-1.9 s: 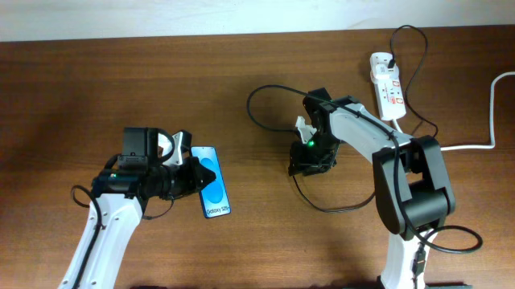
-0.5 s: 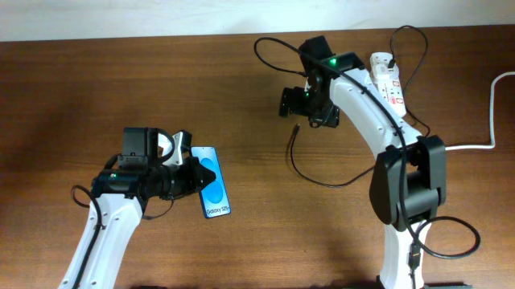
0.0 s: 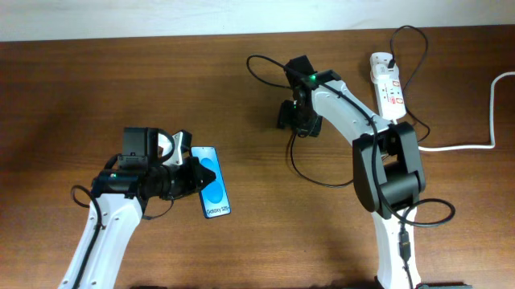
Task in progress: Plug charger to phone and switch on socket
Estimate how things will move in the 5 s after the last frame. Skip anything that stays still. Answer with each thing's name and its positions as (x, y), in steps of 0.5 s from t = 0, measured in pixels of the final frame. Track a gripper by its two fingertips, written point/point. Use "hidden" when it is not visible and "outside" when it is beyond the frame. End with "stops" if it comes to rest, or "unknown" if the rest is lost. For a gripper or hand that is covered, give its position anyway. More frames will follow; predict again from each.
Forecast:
blue-screen Galaxy smartphone: (211, 181) (211, 181) (214, 178) (223, 158) (223, 148) (206, 165) (204, 167) stops
robot's left gripper: (212, 177)/(213, 177) (212, 177)/(213, 177) (216, 174)/(217, 174) (232, 146)/(232, 146) (234, 133)/(235, 133) (208, 158)/(209, 158) (205, 162)/(205, 161) stops
robot's right gripper: (283, 128)/(302, 132) (294, 133)/(294, 133) (304, 145)/(304, 145) (295, 176)/(295, 175) (284, 200)/(284, 199) (298, 163)/(298, 163) (282, 181)/(292, 178) (273, 182)/(306, 178) (278, 164)/(308, 183) (263, 145)/(290, 165) (268, 155)/(300, 160)

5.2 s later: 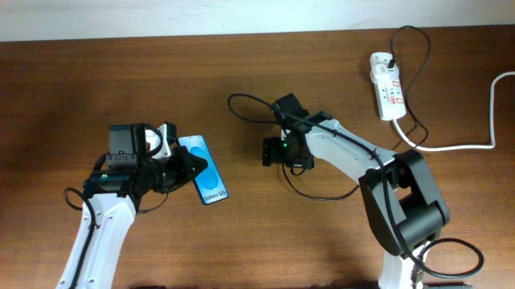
blue-screen Galaxy smartphone: (204, 170) (204, 171) (206, 170) (208, 168) (216, 142) (223, 135) (231, 127) (233, 123) (228, 121) (220, 119) (220, 115)
black charging cable: (402, 141) (402, 141) (396, 146) (390, 151) (375, 161) (368, 153) (361, 146) (357, 142) (356, 142) stops
robot's left gripper: (204, 164)/(205, 164) (204, 166)/(205, 165) (205, 168)/(205, 168) (208, 166)/(209, 166) (219, 133)/(220, 133) (221, 113)/(222, 113) (233, 116)/(234, 115) (237, 116)/(237, 115) (233, 110)/(233, 110) (222, 111)/(222, 111) (224, 107)/(224, 107)
robot's right gripper: (266, 160)/(294, 162) (276, 156)/(285, 157) (287, 166)/(287, 166) (314, 175)/(315, 175) (290, 204)/(290, 204) (275, 196)/(275, 196) (261, 192)/(261, 192) (255, 177)/(255, 177) (249, 183)/(249, 183) (249, 184)/(249, 184) (247, 175)/(247, 175)

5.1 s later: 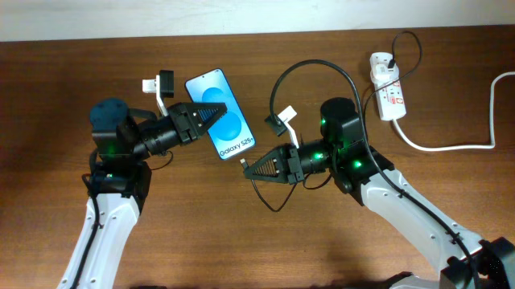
blue-screen Galaxy smartphone: (220, 114) (225, 116) (225, 116) (225, 116) (225, 116) (224, 116) (224, 117) (222, 118) (221, 116) (225, 116) (229, 124)
robot's left gripper: (224, 107)/(224, 107) (228, 109)/(229, 108) (228, 109)/(229, 108) (228, 109)/(229, 108) (228, 109)/(229, 109) (229, 109)/(229, 109) (229, 110)/(229, 110) (226, 111)/(226, 111) (226, 108)/(226, 108) (230, 111)/(230, 110) (235, 118)/(235, 118)

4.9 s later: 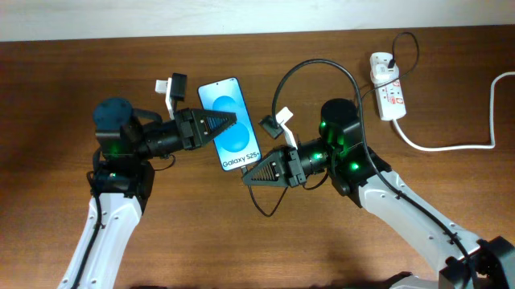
blue-screen Galaxy smartphone: (229, 124) (228, 127) (228, 128) (230, 129) (231, 129) (233, 128) (234, 127) (236, 129) (233, 132) (226, 136) (231, 144)
robot's left gripper: (235, 118)/(235, 118) (235, 124)/(235, 124) (235, 121)/(235, 120) (238, 121)/(238, 120) (237, 126)/(238, 125) (240, 125)/(240, 125) (240, 126)/(241, 126) (243, 127)/(244, 126) (239, 129)/(240, 129) (229, 127)/(229, 127) (237, 139)/(237, 139)
robot's right gripper: (245, 179)/(245, 179) (244, 182)/(244, 182) (242, 179)/(242, 178) (244, 177)/(244, 177) (245, 180)/(245, 180) (246, 179)/(246, 179) (246, 179)/(246, 179) (248, 180)/(248, 180) (246, 181)/(246, 181) (244, 174)/(245, 174) (247, 165)/(249, 161)

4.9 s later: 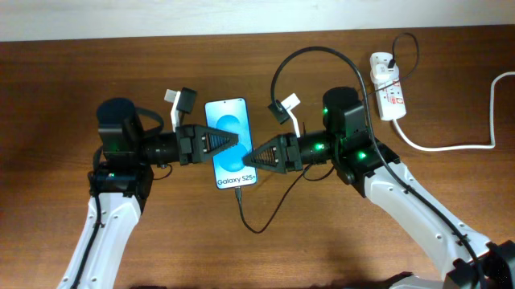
blue-screen Galaxy smartphone: (231, 144) (230, 148) (231, 140) (244, 141) (253, 142) (258, 141) (262, 138) (257, 135) (244, 132) (243, 137) (238, 136)
black charging cable: (346, 146) (345, 146) (351, 148) (353, 154) (354, 158) (353, 159) (352, 157) (350, 156) stops
robot's left gripper: (237, 138)/(237, 138) (238, 146)/(237, 147) (237, 136)/(237, 137) (243, 125)/(243, 125) (259, 138)/(259, 137) (257, 137)/(257, 137) (263, 127)/(263, 127) (262, 136)/(263, 135) (247, 130)/(247, 129) (246, 135)/(247, 134) (242, 134)/(243, 134)
robot's right gripper: (246, 162)/(249, 159) (255, 184)/(248, 168) (271, 162)/(267, 148) (296, 139)/(313, 147) (332, 132)/(358, 143) (345, 148)/(378, 156) (350, 151)/(385, 160) (351, 152)/(387, 161) (347, 156)/(381, 168) stops

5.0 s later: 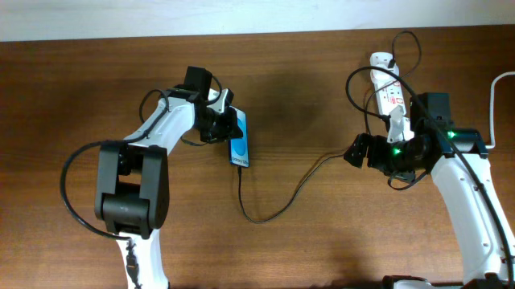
blue-screen Galaxy smartphone: (238, 136) (239, 136) (241, 137) (243, 139) (244, 141) (246, 142) (247, 143) (248, 145) stops
robot's left gripper: (242, 134)/(243, 134) (241, 134)/(243, 133) (240, 134)/(244, 133) (237, 135)/(243, 134) (236, 139)/(244, 137) (241, 141)/(249, 139) (242, 142)/(251, 140) (239, 144)/(255, 141) (238, 144)/(256, 140) (236, 144)/(258, 139) (222, 145)/(251, 139)

